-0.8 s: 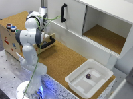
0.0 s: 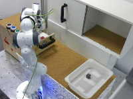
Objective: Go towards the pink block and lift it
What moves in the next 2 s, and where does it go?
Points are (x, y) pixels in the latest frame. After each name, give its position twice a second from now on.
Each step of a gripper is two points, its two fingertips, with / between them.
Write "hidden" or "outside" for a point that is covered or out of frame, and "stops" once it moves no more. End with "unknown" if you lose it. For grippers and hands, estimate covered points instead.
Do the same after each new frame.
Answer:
gripper: (40, 32)/(34, 30) (42, 33)/(37, 31) (44, 36)/(39, 32) (45, 36)/(41, 33) (44, 36)/(42, 34)

